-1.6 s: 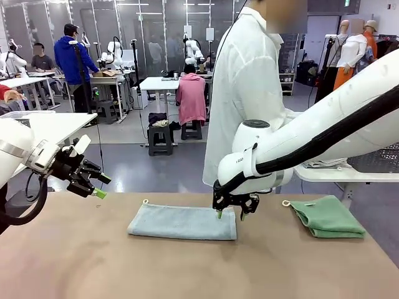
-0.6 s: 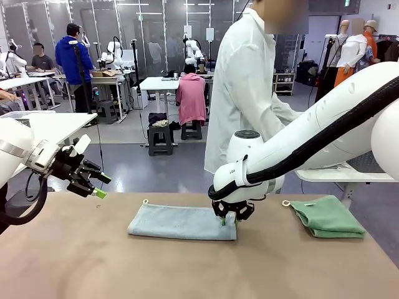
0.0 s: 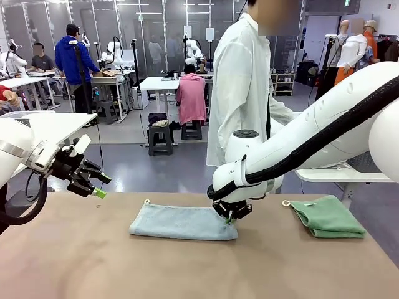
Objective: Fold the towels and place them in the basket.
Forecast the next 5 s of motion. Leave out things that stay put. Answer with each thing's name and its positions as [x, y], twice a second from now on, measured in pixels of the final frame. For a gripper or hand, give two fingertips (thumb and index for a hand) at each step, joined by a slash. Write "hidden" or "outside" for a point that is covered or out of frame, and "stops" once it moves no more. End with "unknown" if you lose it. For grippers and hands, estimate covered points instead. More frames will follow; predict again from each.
light blue towel: [185, 222] [189, 222] [193, 222] [194, 222] [185, 220] stops
dark gray plastic basket: [377, 154] [368, 148] [358, 142] [350, 137] hidden hidden hidden [315, 126] stops
stack of green and gray towels: [324, 158] [325, 158] [325, 157] [324, 157] [317, 156] hidden [299, 145] [303, 138] [313, 130] stops
robot's right gripper: [230, 224]/[228, 224] [238, 224]/[236, 224] [251, 203]/[249, 203] [200, 204]/[198, 205] [178, 207]/[176, 207] [179, 210]/[166, 210] [196, 203]/[178, 205] [242, 199]/[219, 200] [235, 205]/[212, 204] stops

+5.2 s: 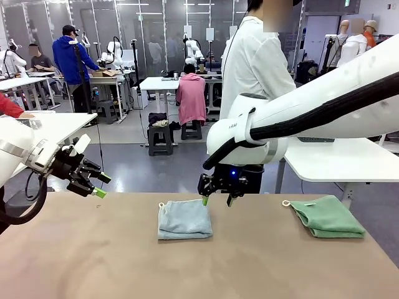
light blue towel: [185, 220] [185, 220] [185, 220] [185, 220] [185, 220] [196, 220] [233, 214] [286, 203] [306, 194] [308, 193] [313, 194]
hand on the left: outside outside outside outside outside outside outside [252, 169]/[247, 173] [216, 175]/[212, 179] [202, 174]/[197, 178] [202, 170]/[198, 173]
hand on the right: outside outside outside [287, 107]/[290, 105] outside outside outside outside [248, 156]/[247, 159] [241, 157]/[240, 160] [244, 157]/[243, 160]
robot's right gripper: [228, 205]/[205, 203] [219, 212]/[198, 209] [216, 219]/[196, 214] [208, 219]/[196, 216] [203, 218]/[202, 218] [207, 213]/[205, 213] [247, 194]/[245, 194] [293, 182]/[292, 182] [308, 174]/[307, 174] stops

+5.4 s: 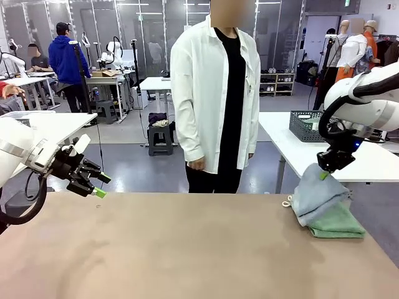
light blue towel: [318, 195] [323, 201] [327, 206] [327, 209] [328, 211] [328, 211] [328, 211] [323, 207] [312, 197] [303, 132] [310, 106]
green towel: [328, 218] [328, 218] [328, 218] [328, 218] [328, 218] [328, 218] [328, 218] [326, 213] [321, 202] [312, 132] [311, 112]
hand on the left: [204, 167]/[200, 170] [195, 161]/[191, 165] [185, 157]/[182, 162] [175, 163]/[173, 167] [170, 169]/[168, 173] [179, 175]/[177, 180] [188, 182]/[186, 186] [199, 183]/[196, 187] [193, 181]/[190, 185] [189, 191]/[186, 195] [240, 178]/[235, 182]
hand on the right: [249, 156]/[249, 159] [252, 159]/[251, 162] [252, 163]/[251, 165] [241, 166]/[241, 169] [236, 171]/[236, 174] [250, 178]/[250, 181] [264, 186]/[264, 189] [325, 178]/[332, 183] [313, 186]/[322, 189] [301, 126]/[307, 122] [307, 101]/[311, 101]
robot's right gripper: [325, 179]/[323, 179] [340, 187]/[332, 187] [347, 183]/[332, 183] [356, 148]/[338, 147] [385, 99]/[353, 95] [386, 110]/[354, 110] [390, 106]/[357, 105] stops

